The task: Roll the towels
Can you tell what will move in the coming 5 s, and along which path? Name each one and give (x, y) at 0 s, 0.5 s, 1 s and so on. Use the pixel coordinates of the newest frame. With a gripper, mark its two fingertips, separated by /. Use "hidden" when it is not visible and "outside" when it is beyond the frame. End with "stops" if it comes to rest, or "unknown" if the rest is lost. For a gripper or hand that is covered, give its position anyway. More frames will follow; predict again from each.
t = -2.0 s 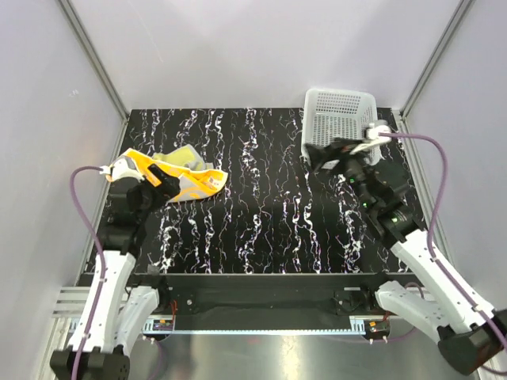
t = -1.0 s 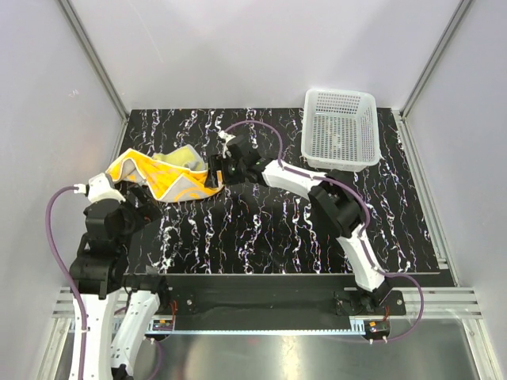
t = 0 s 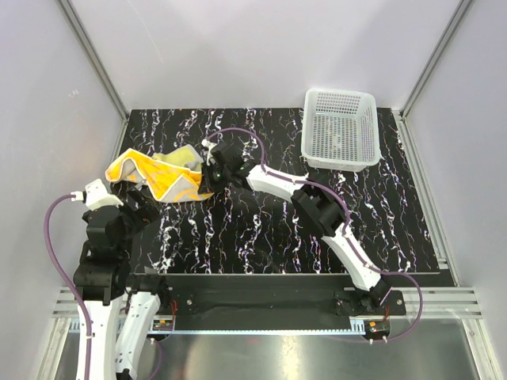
orange and grey patterned towel: (165, 177) (201, 202) (230, 223) (230, 223) (231, 223) (231, 223) (228, 223) (219, 221) (216, 221) (233, 226) (249, 233)
yellow-green and grey towel: (182, 161) (197, 171) (209, 178) (209, 178) (209, 178) (209, 178) (210, 178) (181, 162) (139, 149) (131, 148) (131, 148)
robot's left gripper: (123, 214)/(151, 199) (123, 214)/(150, 199) (137, 211)/(163, 196) (149, 225)/(170, 207) (165, 227)/(181, 209) (176, 173)/(198, 163) (191, 182)/(211, 176) (189, 162)/(189, 162) (132, 136)/(152, 122) (130, 178)/(150, 162) (176, 240)/(188, 224)
robot's right gripper: (200, 193)/(200, 193) (224, 186)/(224, 186) (283, 227)/(308, 221) (281, 228)/(308, 229) (277, 239)/(301, 243) (268, 235)/(291, 239) (264, 236)/(286, 241) (258, 233)/(278, 239) (252, 230)/(271, 236) (273, 239)/(296, 245) (292, 251)/(315, 259)

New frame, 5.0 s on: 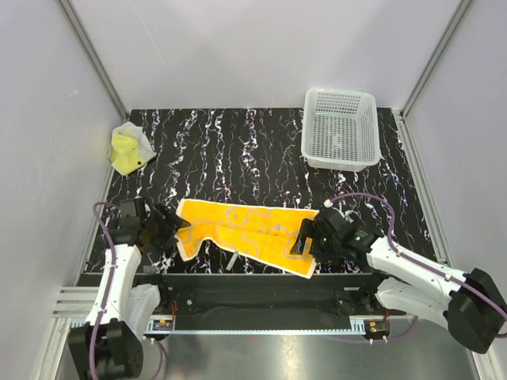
orange and grey patterned towel: (250, 234) (250, 234) (249, 234) (249, 234) (249, 234) (249, 233) (246, 240) (246, 241) (241, 241) stops
robot's left gripper: (178, 240)/(189, 224) (179, 239)/(191, 226) (181, 256)/(197, 244) (177, 259)/(192, 246) (188, 249)/(188, 249) (186, 229)/(186, 229) (171, 248)/(172, 247) (163, 256)/(180, 248) (158, 222)/(183, 208) (162, 235)/(179, 219) (174, 217)/(180, 212)
robot's right gripper: (292, 252)/(315, 259) (295, 253)/(319, 261) (291, 252)/(316, 258) (286, 250)/(311, 256) (286, 249)/(310, 255) (297, 256)/(320, 264) (301, 220)/(319, 228) (271, 210)/(292, 213) (303, 206)/(326, 212) (301, 211)/(321, 218) (298, 208)/(306, 211)

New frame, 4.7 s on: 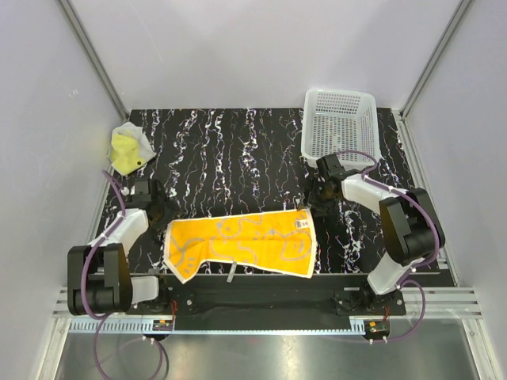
orange and grey patterned towel: (241, 241) (240, 241) (240, 243) (239, 245) (242, 244) (244, 243) (246, 236) (249, 226) (250, 232) (252, 222) (252, 211)
robot's left gripper: (166, 227)/(179, 214) (180, 213)/(180, 213) (163, 230)/(178, 215) (152, 235)/(167, 220) (171, 232)/(175, 227) (184, 223)/(184, 223) (177, 203)/(177, 203) (165, 204)/(165, 204) (174, 205)/(174, 205) (186, 192)/(186, 191) (186, 180)/(186, 180)
robot's right gripper: (299, 209)/(315, 215) (300, 210)/(301, 210) (301, 210)/(301, 210) (302, 211)/(302, 211) (307, 211)/(307, 211) (308, 211)/(308, 211) (315, 196)/(315, 196) (338, 202)/(338, 202) (330, 200)/(330, 200) (323, 187)/(323, 187) (326, 180)/(326, 180)

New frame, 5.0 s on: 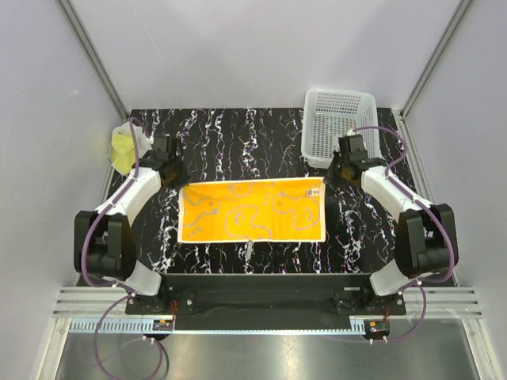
orange and grey patterned towel: (252, 211) (253, 219) (253, 224) (253, 226) (253, 227) (253, 227) (254, 225) (245, 225) (242, 214) stops
robot's left gripper: (186, 183)/(186, 183) (183, 200)/(183, 200) (176, 220)/(182, 217) (164, 227)/(185, 211) (178, 224)/(193, 213) (176, 235)/(196, 220) (182, 233)/(189, 229) (190, 212)/(190, 212) (193, 173)/(193, 173) (190, 156)/(211, 150) (213, 201)/(235, 200)
robot's right gripper: (326, 182)/(326, 182) (332, 198)/(332, 198) (331, 215)/(331, 216) (325, 210)/(342, 223) (323, 208)/(327, 212) (318, 212)/(325, 217) (312, 214)/(320, 219) (299, 222)/(307, 227) (285, 244)/(294, 249) (298, 240)/(316, 249) (292, 244)/(306, 252)

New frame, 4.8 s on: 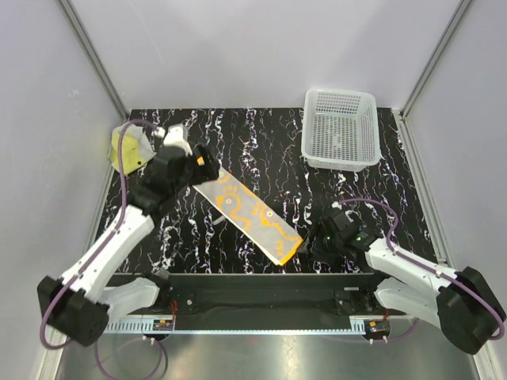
robot's left gripper: (196, 170)/(219, 166) (239, 226)/(258, 229) (252, 235)/(270, 238) (260, 236)/(277, 241) (261, 235)/(278, 240) (258, 237)/(276, 241) (258, 237)/(276, 242) (257, 239)/(275, 244) (258, 241)/(276, 246) (259, 242)/(276, 247) (272, 245)/(288, 253)
robot's right gripper: (297, 250)/(312, 258) (284, 239)/(294, 245) (290, 249)/(294, 251) (294, 245)/(306, 251) (309, 236)/(320, 241) (293, 234)/(302, 238) (298, 245)/(305, 249) (298, 248)/(300, 250) (300, 252)/(303, 254) (303, 256)/(303, 256) (297, 249)/(298, 249)

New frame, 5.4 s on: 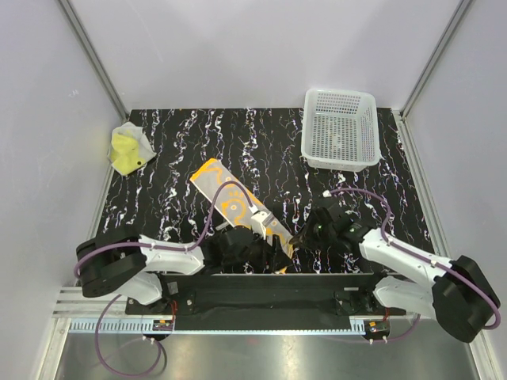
robot's left gripper: (278, 253)/(292, 261) (279, 255)/(293, 263) (281, 255)/(296, 263) (272, 236)/(289, 246) (278, 251)/(294, 261) (281, 250)/(297, 260) (283, 249)/(299, 259) (262, 235)/(280, 245) (258, 233)/(278, 242) (261, 227)/(280, 235) (259, 228)/(278, 236)
robot's right gripper: (291, 242)/(292, 242) (285, 233)/(285, 233) (281, 226)/(282, 226) (296, 245)/(297, 245) (293, 231)/(294, 232) (284, 226)/(285, 226) (278, 215)/(278, 215) (288, 221)/(308, 235) (294, 241)/(311, 254) (291, 240)/(296, 244) (295, 243)/(295, 243)

